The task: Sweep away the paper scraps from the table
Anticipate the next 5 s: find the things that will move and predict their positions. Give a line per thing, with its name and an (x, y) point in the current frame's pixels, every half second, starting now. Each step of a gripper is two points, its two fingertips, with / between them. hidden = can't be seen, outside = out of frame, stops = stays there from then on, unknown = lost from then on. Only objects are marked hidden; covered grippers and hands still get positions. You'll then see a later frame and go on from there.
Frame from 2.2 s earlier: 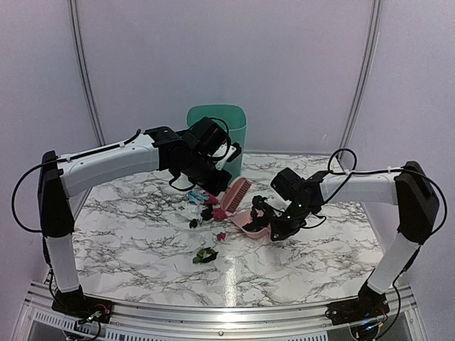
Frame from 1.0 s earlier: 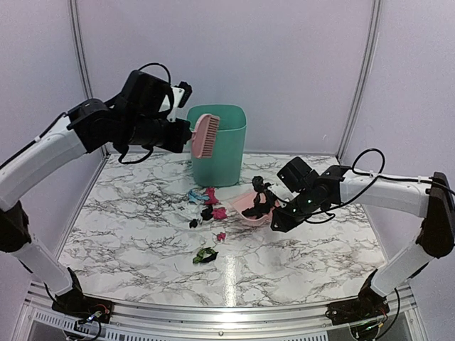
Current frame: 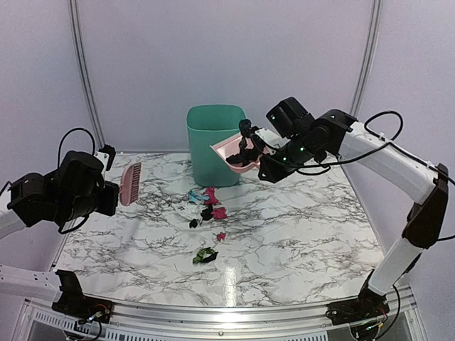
pink hand brush: (129, 185) (125, 191) (124, 194) (124, 194) (124, 194) (125, 193) (126, 193) (149, 183) (224, 165) (268, 171) (261, 191)
pink dustpan: (238, 152) (218, 136) (204, 121) (199, 104) (199, 107) (200, 105) (201, 99) (202, 92) (213, 72) (282, 76) (302, 120)
large black paper scrap: (243, 147) (223, 130) (208, 114) (208, 101) hidden hidden hidden hidden hidden hidden hidden
large pink paper scrap: (210, 197) (210, 197) (211, 196) (213, 196) (221, 197) (235, 195) (251, 194) (262, 193) (262, 193) (261, 193) (252, 196)
robot's left gripper: (116, 190)/(117, 190) (110, 201)/(111, 201) (111, 200)/(112, 201) (112, 201)/(113, 201) (112, 201)/(113, 201) (112, 201)/(113, 201) (112, 201)/(113, 201) (131, 182)/(133, 183) (210, 163)/(211, 163) (258, 172)/(259, 171) (249, 190)/(250, 190)
robot's right gripper: (261, 177)/(265, 174) (234, 161)/(238, 160) (214, 143)/(217, 144) (205, 125)/(208, 127) (202, 122)/(203, 125) (202, 122)/(202, 125) (204, 110)/(203, 114) (203, 108)/(203, 112) (215, 91)/(215, 94) (283, 107)/(286, 109) (301, 149)/(306, 150)

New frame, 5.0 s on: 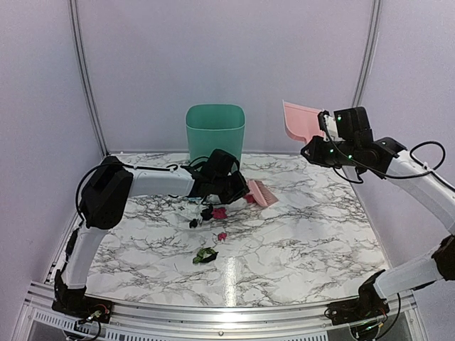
pink hand brush: (260, 193) (238, 203) (210, 206) (194, 206) (187, 207) (180, 209) (178, 207) (176, 205) (176, 187) (170, 162) (221, 168)
pink dustpan: (304, 124) (299, 143) (283, 167) (270, 198) (258, 225) (251, 241) (239, 259) (229, 265) (226, 265) (226, 264) (246, 247)
large pink paper scrap: (251, 197) (231, 206) (209, 207) (200, 200) (196, 200) (195, 203) (205, 208) hidden (267, 212) hidden (283, 215)
medium pink paper scrap: (219, 213) (216, 214) (202, 218) (193, 218) (188, 220) (184, 222) stops
thin black paper scrap: (210, 258) (210, 258) (210, 258) (210, 258) (210, 258) (210, 258) (210, 258) (210, 258) (210, 258) (209, 257) (203, 239)
small black paper scrap: (193, 223) (191, 224) (181, 231) (175, 235) stops
medium black paper scrap: (207, 213) (204, 215) (190, 221) (180, 224) (174, 225) (168, 225) stops
white paper scrap: (191, 211) (189, 212) (179, 217) (171, 215) (169, 215) hidden (166, 210) stops
robot's left gripper: (246, 192)/(247, 192) (225, 200)/(226, 200) (195, 205)/(196, 204) (181, 204)/(182, 204) (176, 206)/(177, 205) (166, 209)/(167, 209) (164, 208)/(165, 208) (163, 204)/(164, 203) (160, 183)/(161, 183) (159, 163)/(160, 163) (207, 168)/(208, 168)
robot's right gripper: (303, 152)/(307, 153) (303, 169)/(308, 170) (289, 195)/(293, 194) (278, 228)/(283, 226) (278, 250)/(282, 247) (276, 261)/(280, 257) (266, 276)/(269, 272) (254, 280)/(257, 276) (253, 280)/(256, 277) (254, 278)/(257, 274) (273, 270)/(276, 267)

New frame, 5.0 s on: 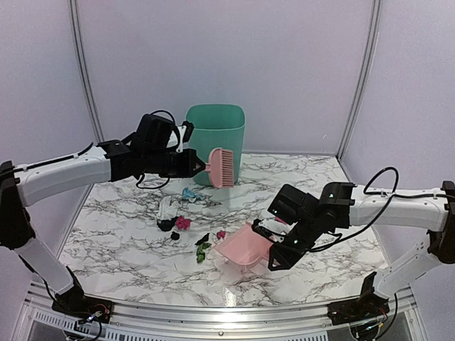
pink hand brush: (218, 168) (279, 186) (272, 204) (233, 210) (198, 225) (183, 197) (191, 202) (203, 212) (215, 221) (211, 209) (183, 197)
pink dustpan: (245, 247) (267, 264) (270, 269) (258, 263) (239, 255) (225, 260) (230, 251) (225, 251) (220, 252) (222, 252) (228, 260)
large pink paper scrap: (283, 215) (283, 215) (268, 219) (229, 221) (199, 231) (204, 233) (207, 234) (218, 239) (229, 245) (233, 248) (239, 258)
small pink paper scrap: (220, 234) (220, 234) (220, 234) (220, 234) (215, 245) (215, 242) (216, 240) (221, 245) (225, 250) (229, 255) (235, 265)
green paper scrap: (202, 252) (202, 252) (202, 252) (202, 252) (200, 256) (193, 264) (193, 262) stops
thin black paper scrap: (203, 239) (203, 239) (203, 239) (203, 239) (190, 247) stops
robot's left gripper: (203, 167)/(204, 167) (274, 182)/(274, 182) (257, 205)/(258, 205) (217, 204)/(218, 204) (185, 220)/(186, 220) (169, 195)/(170, 195) (181, 198)/(182, 198) (191, 210)/(193, 210) (202, 215)/(203, 216) (197, 203)/(198, 203) (170, 188)/(171, 189)
robot's right gripper: (270, 268)/(274, 265) (292, 287)/(295, 284) (293, 289)/(297, 286) (282, 280)/(286, 278) (265, 268)/(269, 265) (251, 274)/(254, 271) (254, 266)/(258, 263) (247, 265)/(250, 261) (244, 264)/(247, 261) (248, 265)/(251, 262) (256, 270)/(259, 266)

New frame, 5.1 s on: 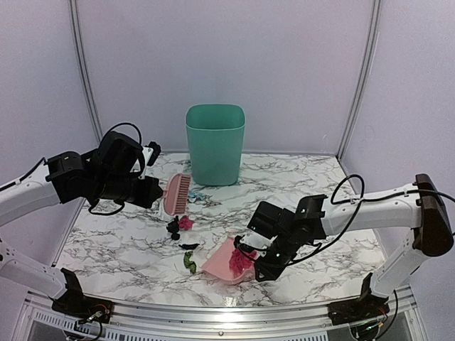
pink hand brush: (174, 194) (167, 219) (175, 232) (182, 238) (190, 243) (194, 241) (193, 226) (185, 219) (199, 231) (194, 215) (166, 189)
pink dustpan: (230, 263) (230, 278) (216, 275) (215, 271) (215, 266) (215, 265) (215, 264) (215, 263) (217, 257) (218, 253) (218, 237)
large pink paper scrap: (241, 261) (242, 276) (228, 271) (226, 268) (226, 265) (225, 264) (225, 264) (225, 263) (228, 258) (229, 254) (227, 239)
small pink paper scrap: (237, 268) (238, 282) (224, 278) (222, 275) (222, 271) (222, 271) (221, 271) (221, 270) (224, 265) (225, 262) (224, 247)
green paper scrap: (189, 262) (189, 262) (189, 262) (192, 262) (197, 263) (199, 266) (200, 270) (201, 269) (203, 262) (205, 258) (205, 242)
thin black paper scrap: (189, 247) (189, 247) (190, 247) (196, 247) (204, 247) (209, 248) (210, 248) (210, 247) (215, 242) (218, 238) (220, 222)
small black paper scrap: (175, 236) (176, 236) hidden hidden hidden hidden (200, 249) (201, 248) (208, 247) (214, 250) (214, 234)
robot's left gripper: (160, 193)/(161, 193) (154, 216)/(155, 217) (161, 228)/(162, 228) (168, 238)/(169, 238) (178, 239)/(179, 239) (184, 236)/(185, 236) (174, 215)/(175, 216) (176, 220)/(177, 221) (190, 228)/(191, 228) (181, 209)/(183, 210) (154, 187)/(155, 188)
robot's right gripper: (258, 279)/(261, 275) (261, 295)/(263, 291) (247, 290)/(249, 286) (243, 283)/(246, 279) (243, 282)/(246, 278) (242, 281)/(244, 278) (241, 281)/(244, 277) (241, 281)/(244, 278) (243, 275)/(246, 272) (242, 272)/(245, 269) (245, 262)/(248, 258)

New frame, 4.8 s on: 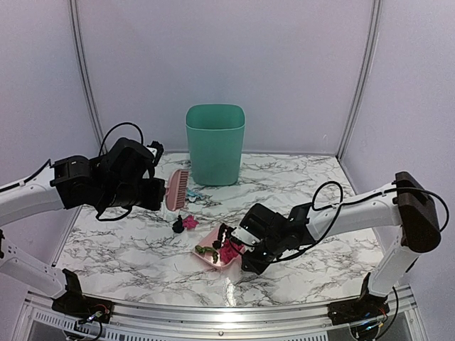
pink hand brush: (175, 190) (145, 185) (140, 195) (177, 202) (198, 201) (199, 205) (198, 207) (198, 207) (197, 203) (197, 201) (197, 197)
pink dustpan: (220, 248) (211, 213) (186, 157) (185, 110) (198, 95) (200, 92) (203, 94) (201, 95) (201, 89) (212, 107) (244, 152)
large pink paper scrap: (230, 250) (222, 216) (199, 159) (198, 111) (208, 98) (210, 100) hidden hidden hidden hidden hidden
medium pink paper scrap: (190, 223) hidden (202, 224) stops
small pink paper scrap: (226, 257) (218, 223) (195, 166) (195, 116) (207, 102) hidden hidden hidden hidden hidden hidden
green paper scrap: (207, 252) (201, 220) (179, 166) (178, 111) (195, 90) (203, 87) hidden hidden hidden hidden hidden
thin black paper scrap: (222, 232) (218, 199) (193, 148) (192, 102) (201, 90) hidden hidden hidden hidden hidden hidden
small black paper scrap: (217, 244) (209, 211) (182, 158) (182, 107) (198, 90) hidden hidden hidden hidden hidden hidden
medium black paper scrap: (178, 226) (186, 228) (194, 232) stops
robot's left gripper: (162, 191)/(163, 191) (133, 189)/(134, 189) (120, 200)/(122, 200) (167, 204)/(168, 204) (185, 201)/(186, 201) (186, 204)/(187, 204) (185, 206)/(186, 206) (185, 206)/(186, 206) (184, 203)/(186, 202) (184, 201)/(185, 201) (185, 198)/(186, 198)
robot's right gripper: (244, 267)/(247, 264) (236, 237)/(240, 234) (204, 180)/(208, 178) (197, 134)/(200, 134) (202, 118)/(204, 120) (202, 114)/(202, 117) (203, 108)/(202, 112) (202, 110)/(202, 114) (204, 111)/(205, 114) (223, 138)/(226, 139) (259, 174)/(263, 173)

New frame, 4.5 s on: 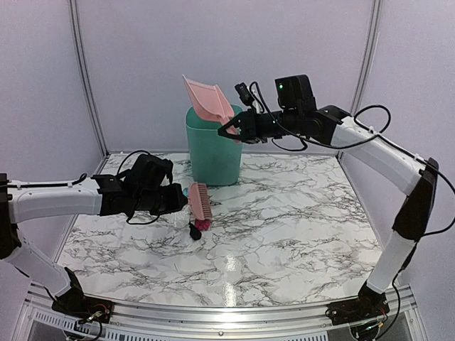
pink hand brush: (197, 201) (197, 198) (191, 185) (160, 185) (146, 197) (170, 211) (185, 220) (173, 209) (133, 183) (110, 186) (109, 188)
pink dustpan: (210, 104) (242, 150) (250, 203) (235, 229) (222, 243) (213, 239) (209, 238) (203, 231) (193, 209) (162, 154) (170, 111)
medium pink paper scrap: (202, 224) (202, 224) (202, 224) (202, 224) (202, 224) (204, 225) (217, 230) (218, 226) (209, 207) (180, 156) (182, 118)
medium black paper scrap: (195, 232) (195, 232) (195, 232) (195, 232) (195, 232) (196, 233) (207, 242) (207, 239) (197, 219) (166, 165) (171, 115)
white paper scrap: (179, 214) (179, 214) (179, 214) (179, 214) (179, 214) (184, 217) (200, 227) (201, 223) (191, 201) (163, 149) (172, 104)
robot's left gripper: (184, 201)/(185, 201) (185, 198)/(186, 198) (177, 180)/(178, 179) (135, 172)/(137, 172) (138, 195)/(139, 195) (163, 208)/(164, 208) (178, 218)/(179, 218) (163, 205)/(164, 205) (120, 186)/(121, 186) (97, 196)/(98, 196) (98, 197)/(99, 197)
robot's right gripper: (220, 132)/(223, 133) (256, 171)/(260, 170) (269, 235)/(272, 233) (265, 266)/(268, 263) (246, 258)/(249, 255) (236, 252)/(239, 249) (233, 250)/(235, 246) (229, 249)/(231, 245) (218, 231)/(221, 228) (181, 179)/(185, 177) (177, 139)/(180, 140)

